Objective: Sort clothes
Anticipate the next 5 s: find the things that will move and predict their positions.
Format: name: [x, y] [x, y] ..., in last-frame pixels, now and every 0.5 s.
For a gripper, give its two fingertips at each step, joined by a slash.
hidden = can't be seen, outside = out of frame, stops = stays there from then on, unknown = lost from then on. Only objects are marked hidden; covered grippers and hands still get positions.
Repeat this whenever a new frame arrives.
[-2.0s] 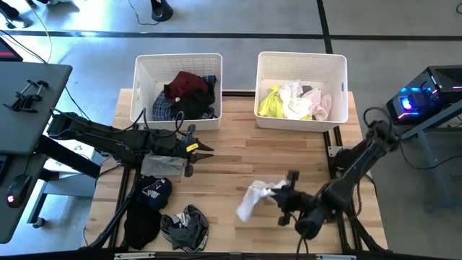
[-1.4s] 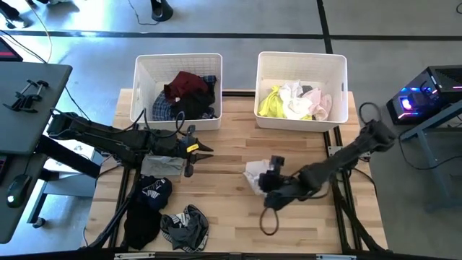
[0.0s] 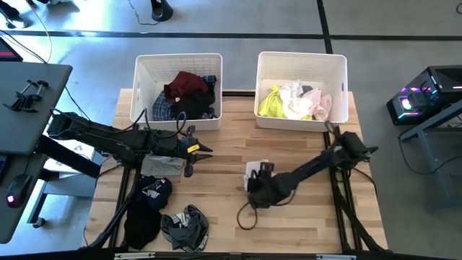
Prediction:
white garment: [256, 177] [253, 178] [276, 110] [296, 89] [297, 95] [298, 98] stops
light grey garment: [162, 164] [162, 164] [162, 164] [162, 164] [162, 164] [162, 164] [168, 164] [177, 164] [187, 163] [212, 174] [220, 178]
robot's left gripper: [213, 152]/[213, 155] [213, 152]/[213, 156] [213, 152]/[213, 156] [213, 152]/[213, 156] [213, 152]/[213, 156] [212, 162]/[212, 166] [193, 168]/[194, 171] [167, 159]/[171, 162] [173, 157]/[178, 160] [214, 179]/[214, 179] [216, 179]/[216, 180]
robot's right gripper: [257, 187]/[258, 177] [253, 185]/[253, 183] [275, 115]/[275, 115] [299, 87]/[301, 85] [301, 90]/[309, 85] [261, 150]/[264, 140] [245, 189]/[246, 180] [231, 201]/[231, 192] [230, 201]/[231, 192] [228, 201]/[228, 191] [220, 199]/[220, 187]

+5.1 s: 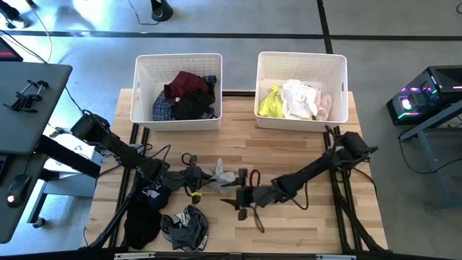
light grey garment: [220, 178] [219, 178] [237, 154] [255, 129] [282, 115] [306, 105] [310, 100] [310, 96] stops
navy garment with white lettering: [154, 193] [154, 193] [154, 193] [154, 193] [154, 193] [154, 193] [154, 193] [154, 193] [154, 192] [156, 191] [164, 188]
robot's left gripper: [216, 179]/[216, 180] [218, 180]/[218, 181] [220, 180]/[220, 186] [219, 178]/[219, 187] [219, 174]/[220, 183] [219, 173]/[220, 182] [219, 173]/[219, 182] [217, 187]/[217, 194] [188, 190]/[189, 196] [159, 195]/[163, 200] [168, 189]/[170, 192]
robot's right gripper: [221, 197]/[221, 185] [217, 182]/[218, 171] [219, 181]/[219, 181] [251, 150]/[252, 150] [293, 89]/[294, 89] [301, 102]/[304, 100] [309, 94]/[318, 89] [272, 128]/[276, 118] [253, 176]/[253, 165] [239, 191]/[240, 180] [237, 192]/[238, 181]

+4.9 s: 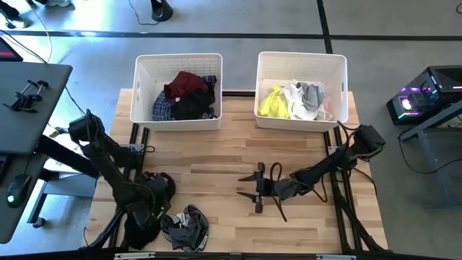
navy garment with white lettering: [157, 190] [193, 182] [181, 112] [180, 86] [186, 89] stops
dark grey garment with patterned waistband: [186, 229] [186, 229] [186, 229] [186, 229] [186, 229] [186, 229] [186, 229] [186, 229] [187, 229] [199, 224] [216, 205]
robot's left gripper: [163, 190]/[167, 195] [189, 180]/[190, 180] [179, 107]/[179, 107] [168, 66]/[169, 66] [188, 86]/[194, 92] [193, 89]/[199, 97] [203, 149]/[203, 160] [189, 197]/[188, 206] [186, 232]/[185, 240] [201, 222]/[201, 222] [218, 199]/[218, 199]
robot's right gripper: [237, 192]/[238, 181] [236, 191]/[238, 181] [236, 191]/[238, 180] [236, 188]/[237, 178] [236, 188]/[237, 178] [236, 188]/[237, 178] [236, 188]/[237, 178] [235, 188]/[237, 178] [236, 190]/[237, 180] [238, 197]/[238, 186] [220, 200]/[220, 189]

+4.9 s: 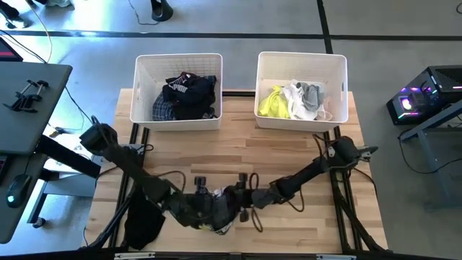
dark grey garment with patterned waistband: [217, 212] [212, 177] [202, 145] [192, 113] [183, 81] [185, 82] [187, 83] [189, 88] stops
robot's left gripper: [218, 202]/[218, 203] [206, 167]/[206, 167] [183, 97]/[183, 97] [156, 47]/[156, 47] [184, 68]/[187, 71] [169, 66]/[175, 71] [173, 66]/[178, 70] [196, 96]/[197, 97] [196, 96]/[197, 97] [187, 152]/[187, 153] [155, 209]/[156, 210]
robot's right gripper: [224, 202]/[224, 191] [222, 184]/[225, 174] [233, 187]/[238, 177] [237, 185]/[243, 175] [238, 185]/[243, 175] [239, 185]/[245, 176] [239, 183]/[244, 173] [238, 184]/[243, 174] [240, 185]/[244, 175] stops

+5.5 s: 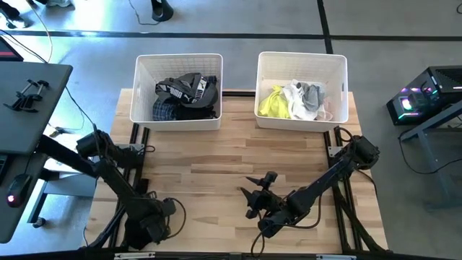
navy garment with white lettering: [190, 95] [190, 95] [190, 95] [190, 95] [190, 95] [190, 95] [190, 95] [190, 96] [188, 114] stops
dark grey garment with patterned waistband: [188, 90] [188, 90] [188, 90] [188, 90] [188, 91] [188, 92] [188, 92] [188, 93] [188, 112] stops
black garment: [144, 223] [176, 195] [197, 145] [167, 71] [171, 80] [175, 90] [178, 89] [177, 89] [175, 107] stops
white plastic basket: [177, 92] [177, 92] [177, 92] [177, 92] [177, 92] [177, 92] [177, 92] [177, 93] [175, 112] stops
robot's left gripper: [155, 213]/[157, 219] [190, 208]/[190, 208] [193, 129]/[193, 129] [165, 59]/[165, 59] [186, 77]/[188, 78] [179, 74]/[187, 81] [183, 114]/[184, 122] [179, 125]/[179, 127] [177, 146]/[177, 146] [176, 140]/[175, 144] [178, 136]/[179, 143]

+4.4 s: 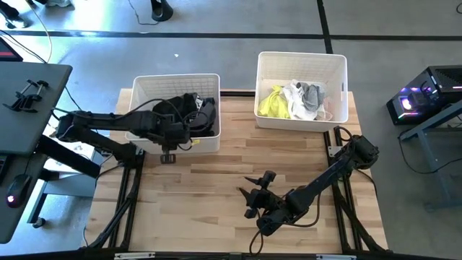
white garment: [301, 101] [301, 101] [301, 101] [300, 100] [292, 113] [297, 115] [299, 111] stops
light grey garment: [310, 96] [310, 96] [310, 96] [310, 96] [307, 108] [313, 110] [312, 100] stops
white plastic basket: [302, 91] [302, 91] [302, 91] [302, 91] [295, 106] [298, 110] stops
robot's left gripper: [176, 141]/[176, 144] [175, 137]/[177, 144] [196, 124]/[199, 132] [207, 143]/[208, 152] [204, 151]/[205, 160] [202, 151]/[203, 160] [197, 151]/[198, 160] [188, 169]/[189, 177] [167, 161]/[170, 167] [174, 167]/[175, 175] [175, 168]/[176, 171]
robot's right gripper: [240, 187]/[245, 177] [246, 189]/[250, 179] [273, 155]/[278, 145] [279, 129]/[282, 119] [277, 136]/[277, 135] [283, 137]/[283, 136] [291, 136]/[291, 131] [272, 147]/[274, 138] [274, 196]/[274, 187] [280, 204]/[279, 196] [281, 173]/[284, 167]

